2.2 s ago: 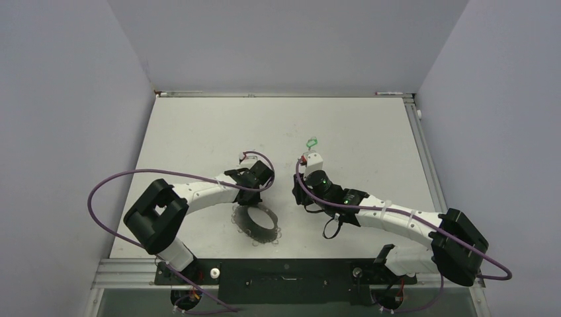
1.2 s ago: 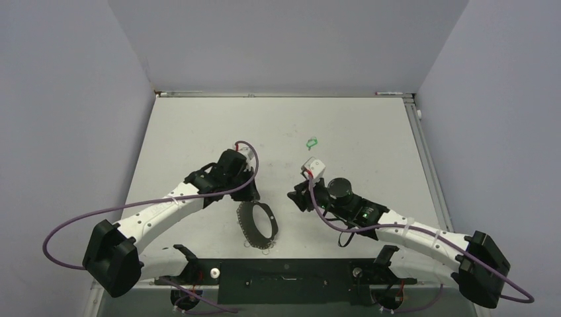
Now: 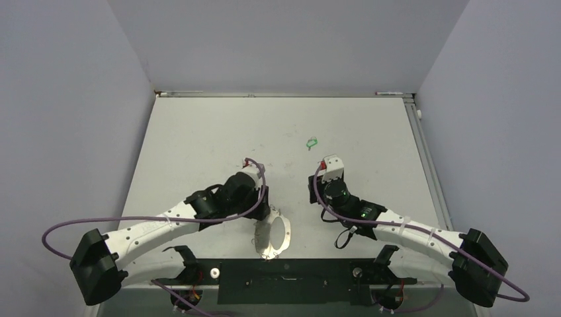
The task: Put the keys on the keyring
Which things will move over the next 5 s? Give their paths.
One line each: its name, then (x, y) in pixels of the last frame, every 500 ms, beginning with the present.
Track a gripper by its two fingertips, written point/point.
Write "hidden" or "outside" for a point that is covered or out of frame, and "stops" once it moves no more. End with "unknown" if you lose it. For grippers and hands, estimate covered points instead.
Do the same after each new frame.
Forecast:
robot's left gripper: (254, 207)/(268, 211) (271, 206)/(281, 209) (281, 210)/(289, 212) (278, 213)/(290, 216) (275, 211)/(283, 214) (276, 213)/(281, 216) (278, 212)/(283, 215) (280, 212)/(285, 215) (281, 212)/(285, 215) (287, 212)/(288, 213) (289, 210)/(290, 211)
robot's right gripper: (309, 186)/(324, 181) (314, 181)/(329, 179) (313, 182)/(327, 180) (311, 182)/(323, 181) (310, 183)/(322, 181) (309, 184)/(320, 182) (308, 184)/(319, 182) (307, 185)/(318, 183) (307, 185)/(318, 183) (307, 185)/(318, 183) (304, 192)/(315, 188)

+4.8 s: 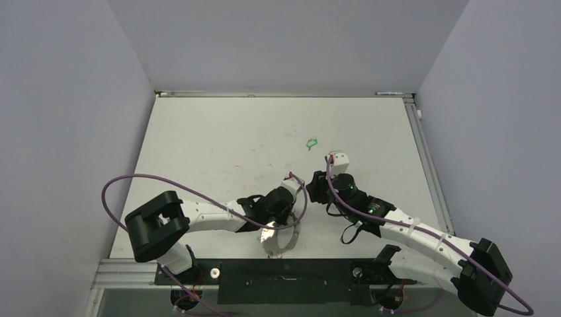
large metal ring plate with small keyrings: (280, 232) (276, 236) (276, 233) (283, 215) stops
robot's left gripper: (289, 211)/(290, 212) (282, 210)/(283, 211) (279, 209)/(281, 210) (282, 203)/(283, 204) (279, 206)/(280, 207) (280, 205)/(281, 206) (279, 207)/(280, 208) (278, 207)/(279, 208) (279, 209)/(280, 210) (272, 199)/(283, 215) (268, 201)/(274, 214)
robot's right gripper: (307, 186)/(318, 184) (288, 210)/(297, 201) (283, 214)/(291, 201) (288, 209)/(294, 199) (285, 207)/(289, 200) (283, 207)/(285, 203) (282, 210)/(284, 205) (281, 210)/(282, 207) (283, 212)/(283, 209) (284, 211)/(284, 208) (290, 205)/(290, 202)

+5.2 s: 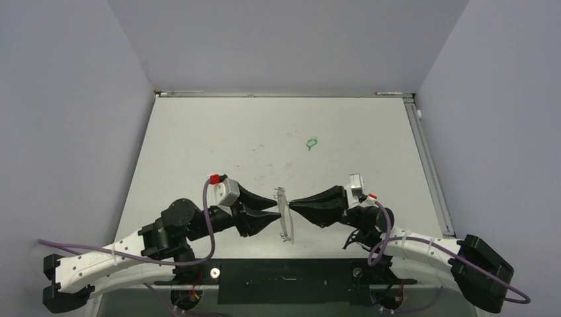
large metal ring plate with small keyrings: (285, 215) (285, 216) (276, 213) (276, 211) (285, 225) (271, 215) (270, 215) (267, 219) (268, 224) (269, 220) (270, 216)
robot's left gripper: (277, 203)/(281, 213) (283, 200)/(286, 207) (286, 202)/(286, 204) (280, 198)/(281, 200) (275, 203)/(276, 204) (271, 205)/(272, 207) (272, 207)/(272, 209) (272, 208)/(272, 209) (271, 207)/(273, 210) (259, 202)/(264, 213) (270, 205)/(275, 216)
robot's right gripper: (291, 204)/(291, 201) (288, 204)/(288, 201) (285, 206)/(285, 204) (282, 210)/(281, 199) (283, 204)/(285, 188) (281, 208)/(282, 198) (276, 215)/(275, 205) (272, 212)/(272, 208) (272, 211)/(271, 208) (275, 207)/(275, 204) (276, 205)/(276, 202)

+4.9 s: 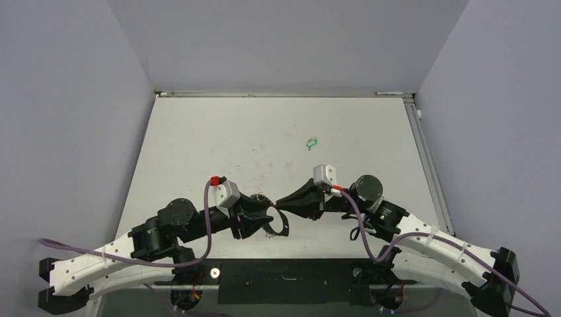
large metal ring plate with small keyrings: (270, 215) (271, 217) (271, 218) (274, 222) (276, 223) (269, 220) (266, 216) (253, 218) stops
robot's left gripper: (269, 206)/(273, 216) (267, 204)/(271, 216) (270, 206)/(273, 213) (271, 207)/(273, 213) (272, 210)/(272, 212) (269, 206)/(270, 208) (265, 200)/(266, 202) (250, 205)/(251, 206) stops
robot's right gripper: (276, 205)/(276, 202) (276, 208)/(276, 205) (275, 210)/(275, 207) (274, 212)/(273, 209) (273, 212)/(273, 209) (275, 202)/(282, 179) (301, 145)/(329, 145) (309, 143)/(330, 145) (311, 135)/(322, 135) (311, 137)/(318, 137) (312, 138)/(317, 138)

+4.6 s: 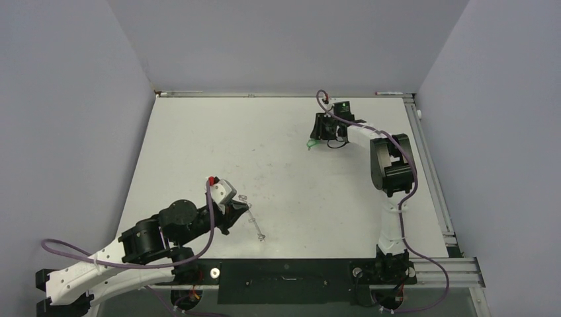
large metal ring plate with small keyrings: (252, 218) (253, 218) (254, 218) (254, 218) (254, 218) (254, 217) (259, 214) (261, 210) (266, 202) stops
key with green tag: (312, 143) (312, 143) (311, 144) (309, 145) (302, 145) (296, 147) (293, 155) (292, 168) (280, 184) (267, 196) (265, 193)
robot's left gripper: (247, 205)/(248, 206) (248, 205)/(249, 206) (249, 205)/(250, 206) (249, 205)/(250, 206) (248, 204)/(249, 205) (249, 204)/(250, 206) (254, 199)/(255, 200) (256, 190)/(257, 191) (254, 178)/(255, 180) (259, 183)/(260, 185) (259, 184)/(260, 186)
robot's right gripper: (312, 137)/(318, 137) (311, 138)/(317, 138) (312, 139)/(317, 139) (314, 141)/(316, 141) (305, 142)/(306, 141) (297, 143)/(298, 142) (293, 151)/(295, 150) (293, 164)/(295, 162) (282, 184)/(283, 182) (268, 191)/(269, 189) (266, 189)/(267, 187)

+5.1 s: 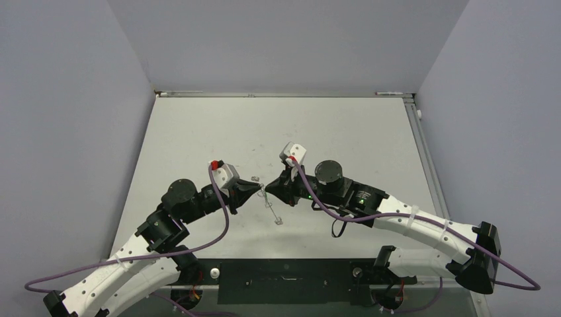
robot's right gripper: (266, 189)/(267, 186) (265, 187)/(267, 184) (266, 185)/(268, 183) (266, 182)/(268, 180) (268, 183)/(270, 180) (265, 186)/(267, 184) (264, 188)/(265, 186) (266, 185)/(267, 182) (266, 185)/(268, 182) (263, 192)/(272, 180) (276, 196)/(281, 182)

